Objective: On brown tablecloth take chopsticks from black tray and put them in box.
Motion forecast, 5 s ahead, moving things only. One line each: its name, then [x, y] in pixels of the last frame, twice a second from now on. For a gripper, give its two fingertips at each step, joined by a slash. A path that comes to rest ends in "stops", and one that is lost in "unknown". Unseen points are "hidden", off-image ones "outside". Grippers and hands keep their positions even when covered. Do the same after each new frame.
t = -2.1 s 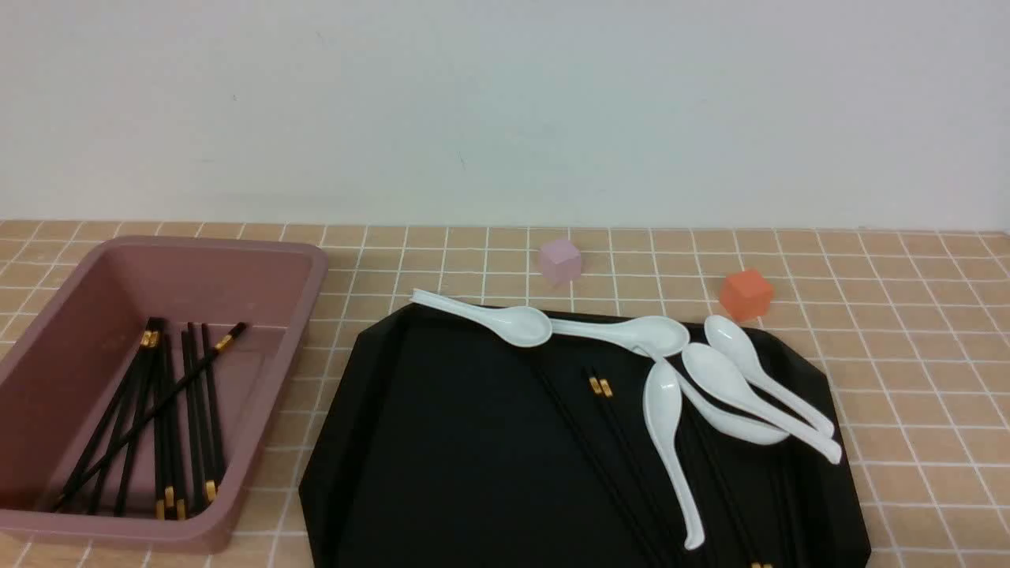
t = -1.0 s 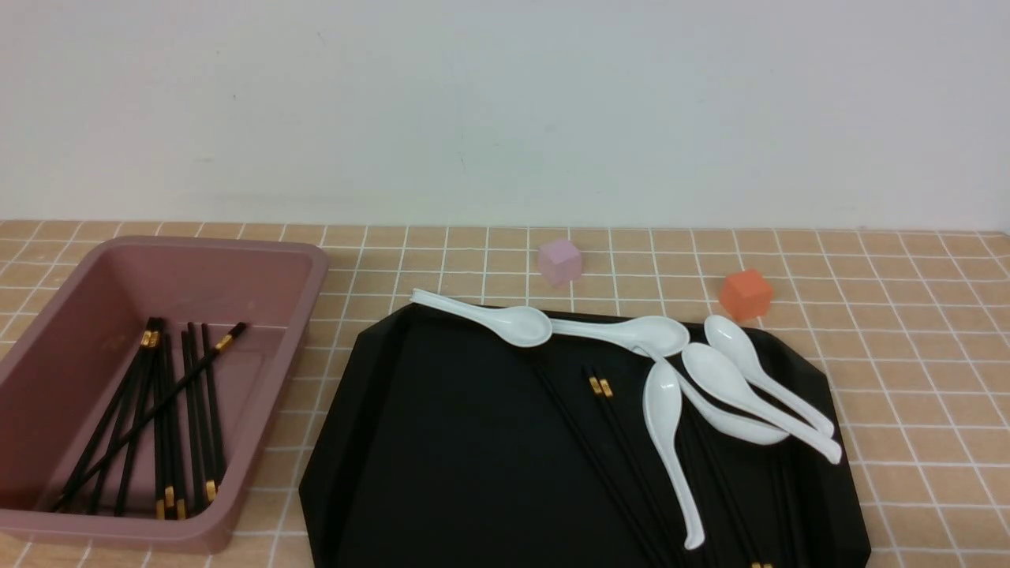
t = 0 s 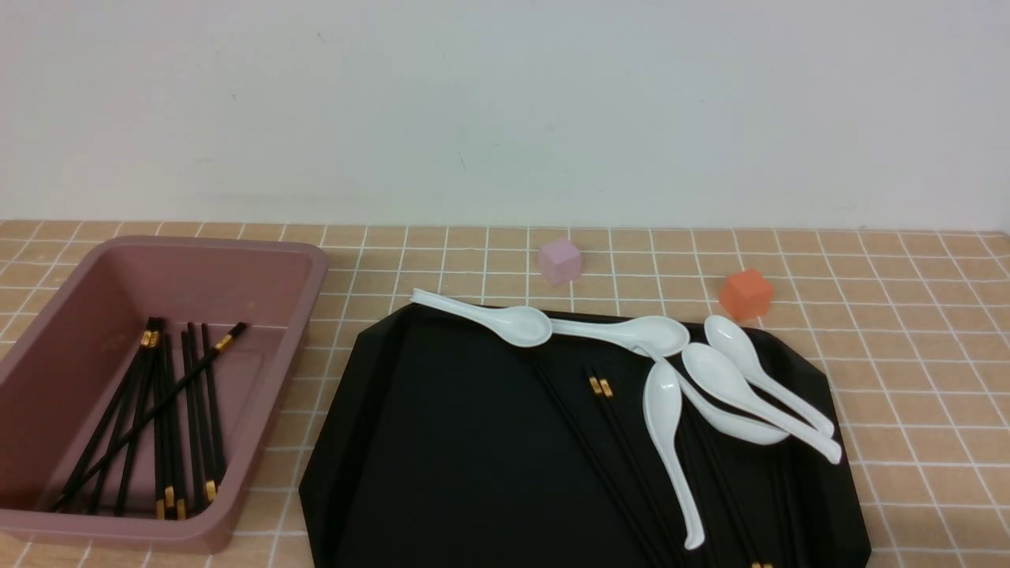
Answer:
robot's right gripper: outside outside [968, 466]/[973, 465] [663, 454]/[692, 444] [539, 400]/[569, 387] [530, 386]/[560, 373] [533, 398]/[564, 386] [535, 417]/[560, 403] [540, 413]/[549, 408] [533, 357]/[534, 357] [545, 415]/[553, 413]

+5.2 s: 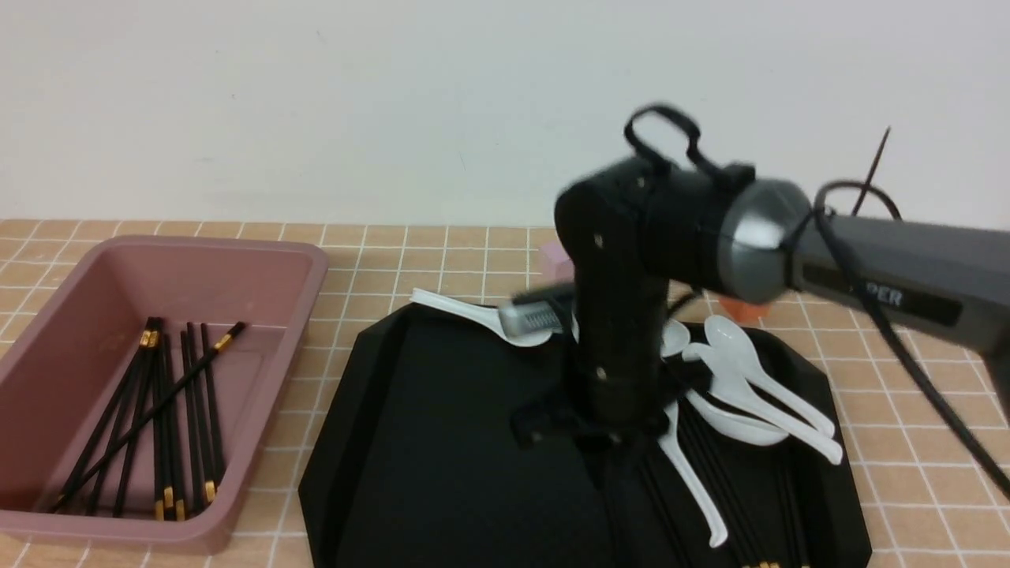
pair of black chopsticks: [603, 465] [606, 475] [607, 476] [592, 487] [546, 496] [324, 346] [232, 394] [194, 418] stops
robot's right gripper: [588, 476]/[613, 469] [598, 528]/[649, 512] [598, 534]/[639, 522] [603, 530]/[618, 526] [551, 549]/[566, 541] [254, 326]/[273, 325] [171, 367]/[193, 369] [164, 386]/[227, 374] [497, 124]/[497, 124] [900, 292]/[900, 292] [830, 516]/[831, 514]

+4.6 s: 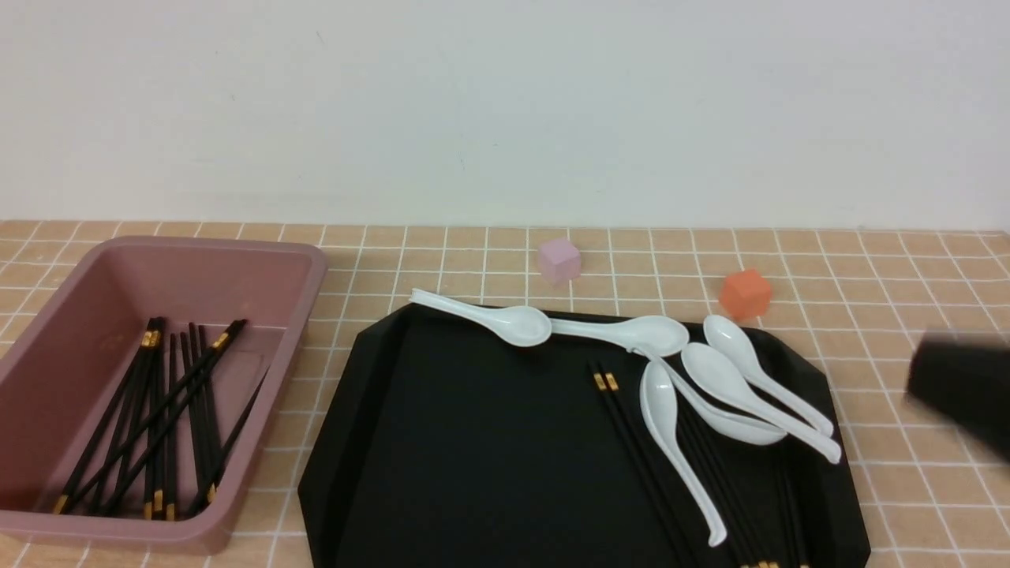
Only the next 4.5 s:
robot's right gripper: [905, 357]/[906, 356] [827, 532]/[828, 529] [838, 528]/[841, 523] [994, 565]/[1000, 562] outside stops

